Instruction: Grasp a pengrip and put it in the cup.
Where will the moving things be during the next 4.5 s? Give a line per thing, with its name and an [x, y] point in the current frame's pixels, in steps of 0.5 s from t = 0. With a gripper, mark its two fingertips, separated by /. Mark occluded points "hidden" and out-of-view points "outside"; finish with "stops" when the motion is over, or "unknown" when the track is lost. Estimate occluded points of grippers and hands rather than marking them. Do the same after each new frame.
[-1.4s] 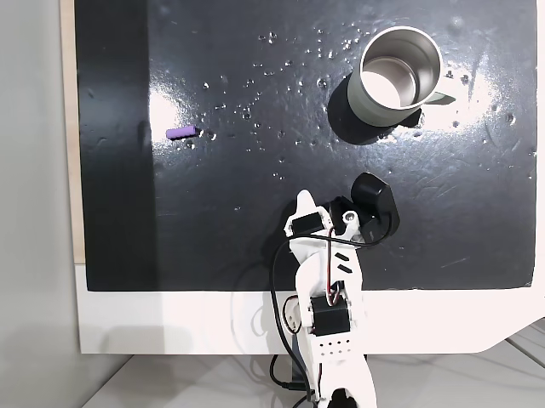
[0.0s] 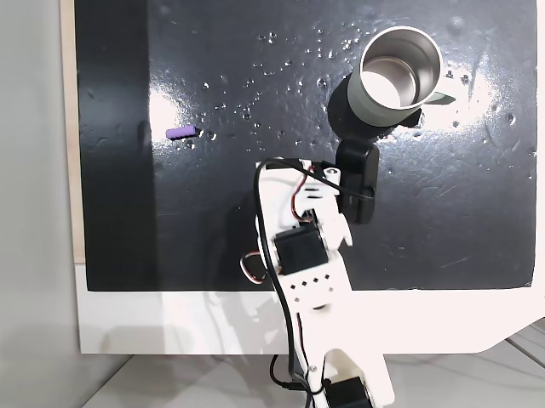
purple pengrip: [181, 133] hidden hidden hidden hidden hidden hidden hidden hidden [404, 66]
gripper: [275, 168]/[275, 164] [239, 137]/[243, 106] [212, 119]/[215, 89] [195, 126]/[196, 95] [181, 137]/[180, 106] [182, 138]/[182, 126] [185, 137]/[185, 135] [248, 102]/[248, 100] [353, 79]/[354, 77] [404, 67]/[405, 65]

